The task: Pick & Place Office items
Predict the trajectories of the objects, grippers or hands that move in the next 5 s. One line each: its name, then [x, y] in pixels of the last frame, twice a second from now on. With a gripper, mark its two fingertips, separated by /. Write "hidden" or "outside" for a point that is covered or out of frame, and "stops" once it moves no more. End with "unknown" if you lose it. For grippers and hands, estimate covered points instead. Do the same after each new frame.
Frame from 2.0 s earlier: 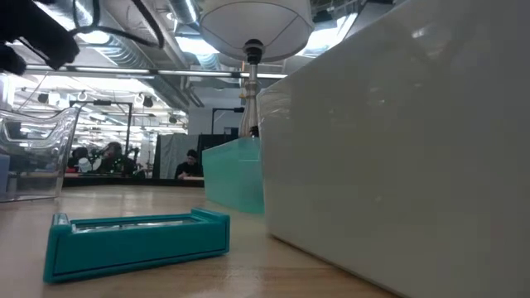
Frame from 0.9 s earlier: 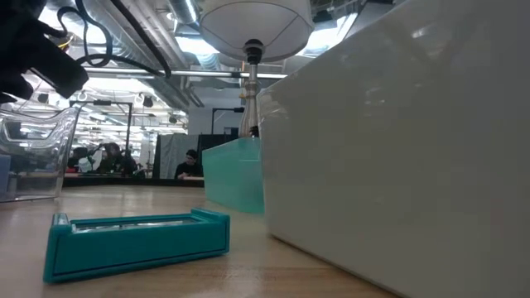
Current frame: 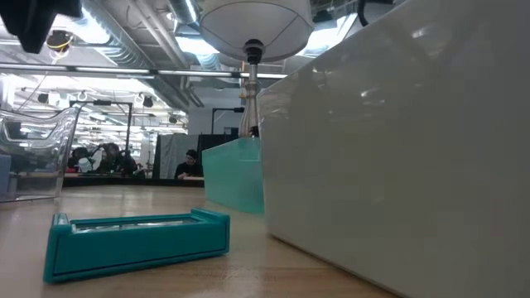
robot's left gripper: [29, 52]/[16, 37] [41, 49]/[28, 35] [39, 47]/[25, 33] [48, 49]/[36, 36] [108, 51]/[101, 44] outside outside outside outside outside outside
robot's right gripper: [443, 141]/[484, 156] [422, 164]/[460, 181] [441, 207]/[471, 209] [458, 213]/[466, 211] [472, 180]/[477, 182] outside outside outside outside outside outside

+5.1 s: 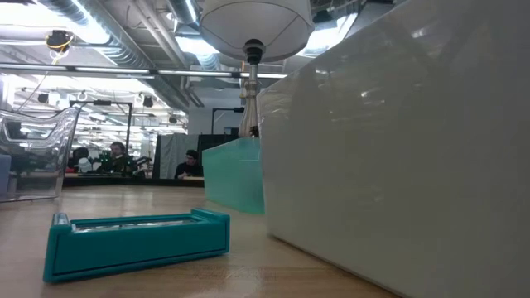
white bottle with green cap: hidden hidden hidden hidden hidden hidden [189, 15] [24, 35] hidden hidden hidden
robot's left gripper: outside outside outside outside outside outside [172, 9]/outside outside outside outside outside

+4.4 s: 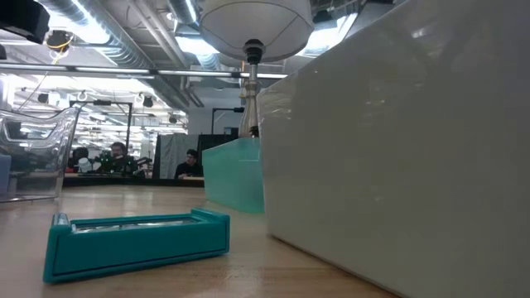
robot's left gripper: outside outside outside outside outside outside outside outside outside outside [164, 27]/[136, 12]
robot's right gripper: outside outside outside outside outside outside/[252, 3] outside outside/[308, 1] outside/[313, 7] outside/[317, 12] outside

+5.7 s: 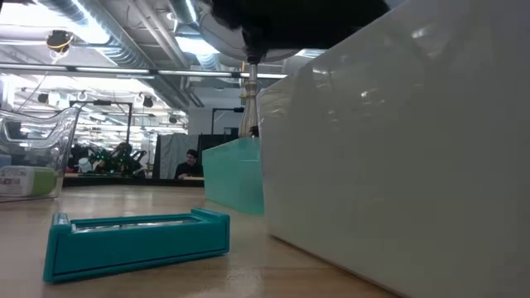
robot's left gripper: [367, 35]/[379, 15] [377, 67]/[389, 44] [356, 109]/[366, 93] [355, 112]/[367, 95] [364, 100]/[381, 72] outside [216, 94]/[208, 44] [225, 118]/[240, 78] [197, 142]/[187, 126] [170, 165]/[148, 148] [136, 184]/[88, 181]

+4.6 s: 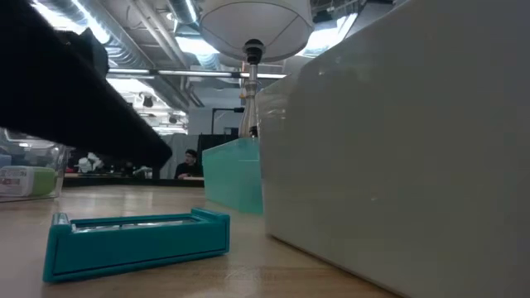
teal rectangular case: [137, 244] [137, 244] [137, 244] [138, 246] hidden [333, 10] [338, 40] hidden hidden hidden hidden
robot's left gripper: [168, 160]/[149, 145] [138, 182]/[88, 181] [159, 240]/[149, 282] [146, 255]/[132, 289] [190, 45]/[184, 3] [335, 11]/outside [373, 74]/[403, 43] [376, 91]/[408, 64] [381, 83]/[422, 46] [403, 18]/outside outside

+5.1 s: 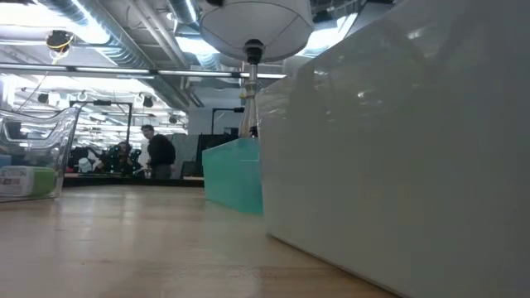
robot's left gripper: outside [232, 37]/[249, 17] [169, 110]/[178, 116] [158, 145]/[163, 159] [171, 141]/[176, 145] [175, 124]/[182, 121] [198, 105]/[205, 100] [201, 114]/[217, 105] [219, 125]/[235, 116] stops
robot's right gripper: outside outside outside outside outside outside outside outside [382, 11]/[383, 13] [394, 41]/[392, 49] [403, 60]/[399, 73]

